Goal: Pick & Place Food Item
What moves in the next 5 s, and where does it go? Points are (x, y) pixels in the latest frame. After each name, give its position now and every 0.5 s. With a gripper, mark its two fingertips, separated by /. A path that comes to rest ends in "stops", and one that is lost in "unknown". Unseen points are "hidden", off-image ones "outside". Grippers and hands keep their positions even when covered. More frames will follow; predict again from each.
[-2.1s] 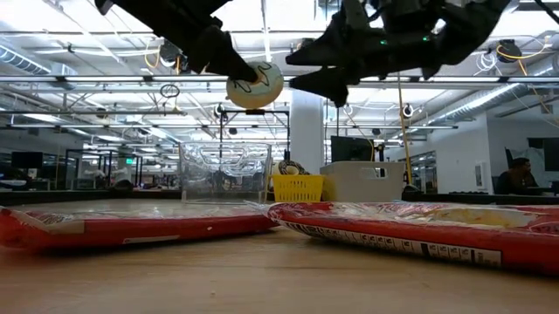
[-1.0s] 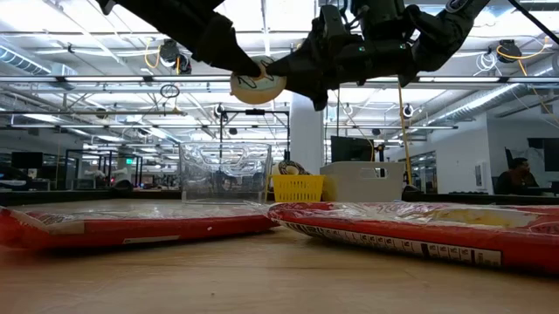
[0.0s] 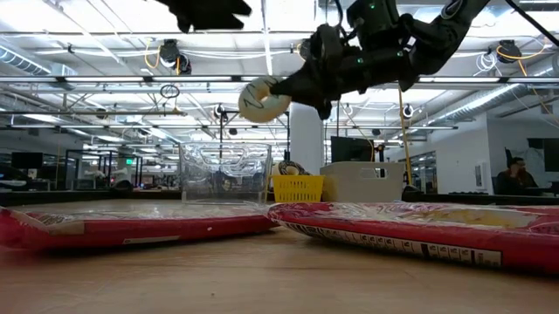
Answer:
white iced donut: (265, 99) (282, 116) (300, 134) (298, 153) (298, 168) (299, 172) (300, 175) stops
robot's left gripper: (242, 25)/(248, 12) (224, 22)/outside (222, 34)/(213, 12) (222, 34)/(213, 12) (222, 34)/(213, 12) (222, 34)/(213, 12) (222, 34)/(213, 12) (222, 34)/(214, 12) (222, 34)/(214, 12) (223, 32)/(214, 7) (223, 33)/(214, 7)
robot's right gripper: (275, 89)/(275, 90) (292, 119)/(293, 120) (307, 126)/(307, 126) (308, 140)/(308, 140) (306, 160)/(306, 160) (307, 163)/(308, 161) (304, 157)/(307, 153) (315, 113)/(322, 115) (360, 45)/(355, 65) (428, 5)/(401, 39) (497, 148)/(467, 156)

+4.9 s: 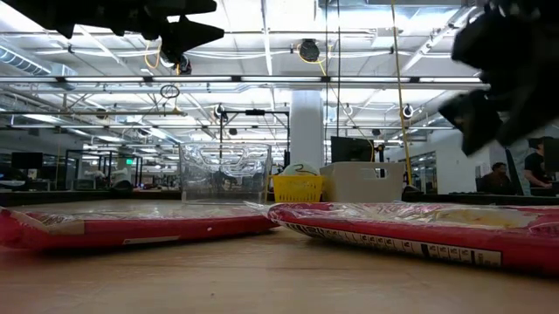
red popcorn packet: (511, 215) (511, 215) (512, 214) (505, 206) (445, 166) (338, 111) (327, 98) (317, 85) (312, 85) (311, 92) (284, 89)
robot's left gripper: (223, 33)/(214, 8) (223, 32)/(215, 6) (223, 32)/(215, 7) (223, 32)/(214, 7) (223, 34)/(217, 10) (225, 37)/(225, 11) (261, 51)/(266, 28) (284, 45)/(292, 24) (283, 48)/(292, 28) (290, 47)/(296, 35) (282, 35)/(282, 35)
robot's right gripper: (495, 129)/(463, 142) (516, 180)/(481, 186) (516, 212)/(489, 216) (483, 212)/(483, 212) (406, 115)/(406, 115) (353, 51)/(353, 51) (331, 45)/(331, 45) (331, 41)/(331, 41) (327, 37)/(327, 37) stops

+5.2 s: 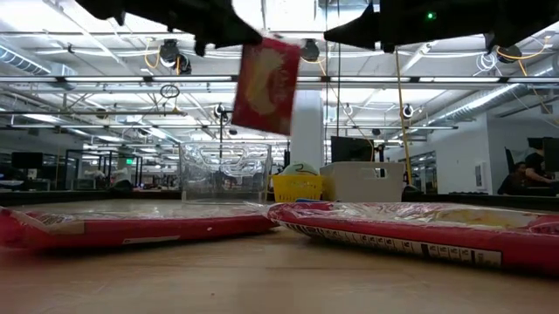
red popcorn packet: (266, 85) (254, 109) (241, 133) (236, 147) (234, 158) (231, 174) (230, 193) stops
robot's left gripper: (259, 38)/(259, 38) (242, 63)/(242, 62) (239, 96)/(239, 96) (227, 105)/(227, 105) (231, 126)/(231, 126) (227, 134)/(228, 132) (225, 126)/(231, 121) (235, 60)/(235, 47) (233, 46)/(226, 28) stops
robot's right gripper: (326, 36)/(327, 36) (327, 38)/(329, 39) (327, 40)/(329, 41) (327, 41)/(329, 41) (327, 40)/(329, 41) (327, 40)/(329, 41) (327, 42)/(329, 43) (327, 42)/(329, 43) (344, 7)/(341, 10) (392, 106)/(351, 118) (371, 198)/(329, 200)

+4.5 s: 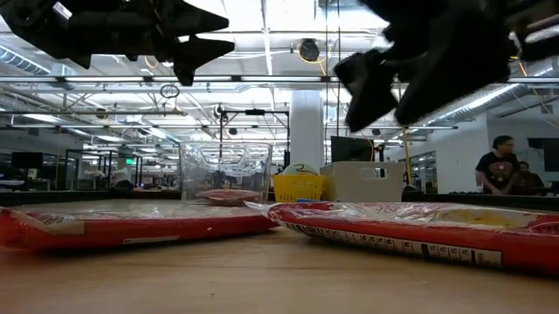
red popcorn packet: (428, 232) (429, 233) (430, 235) (429, 234) (426, 231) (431, 230) (438, 236) (449, 238) (439, 222) (425, 206) (293, 125)
robot's right gripper: (392, 106)/(351, 118) (371, 198)/(329, 200) (385, 218)/(356, 218) (367, 199)/(362, 199) (355, 176)/(329, 179) (381, 207)/(353, 210) (412, 215)/(382, 220) (430, 215)/(406, 222) (419, 219)/(414, 221) (384, 160)/(383, 160) (339, 76)/(339, 76)

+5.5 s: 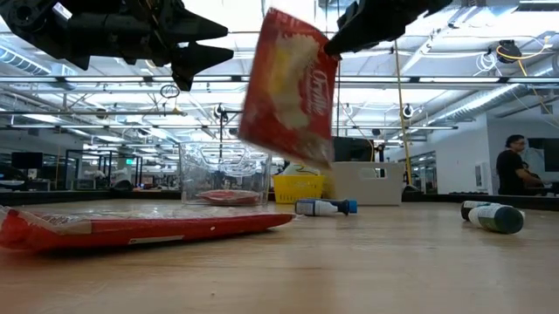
red popcorn packet: (290, 89) (311, 29) (348, 1) (370, 15) (347, 63) (337, 79) (334, 85) (329, 90) (329, 93) (330, 94) (322, 93)
robot's left gripper: (232, 53)/(225, 32) (232, 53)/(225, 32) (232, 53)/(225, 32) (232, 53)/(225, 32) (232, 53)/(225, 32) (232, 53)/(226, 32) (233, 48)/(233, 29) (276, 54)/(285, 36) (307, 53)/(322, 40) (314, 54)/(328, 37) (320, 56)/(332, 44)
robot's right gripper: (328, 49)/(328, 49) outside outside (391, 7)/(391, 7) (373, 36)/(373, 36) (361, 50)/(361, 50) (359, 56)/(359, 56) (352, 59)/(352, 59) stops

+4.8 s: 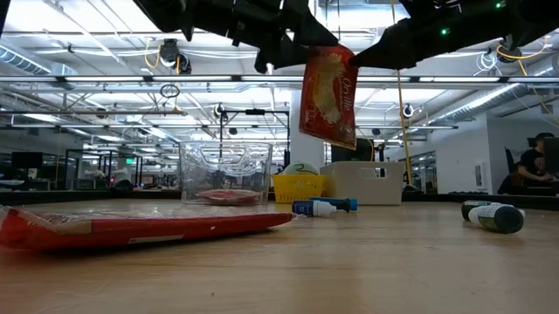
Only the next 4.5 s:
red popcorn packet: (329, 96) (312, 89) (294, 82) (276, 75) (254, 97) (238, 121) (238, 143) (233, 159) (229, 172) (228, 184)
robot's left gripper: (319, 56)/(334, 41) (322, 56)/(328, 50) (318, 49)/(318, 49) (276, 39)/(276, 39) (242, 63)/(242, 63) (236, 87)/(236, 86) (242, 108)/(243, 107) (235, 129)/(236, 128) (223, 132)/(231, 130) (229, 80)/(238, 72)

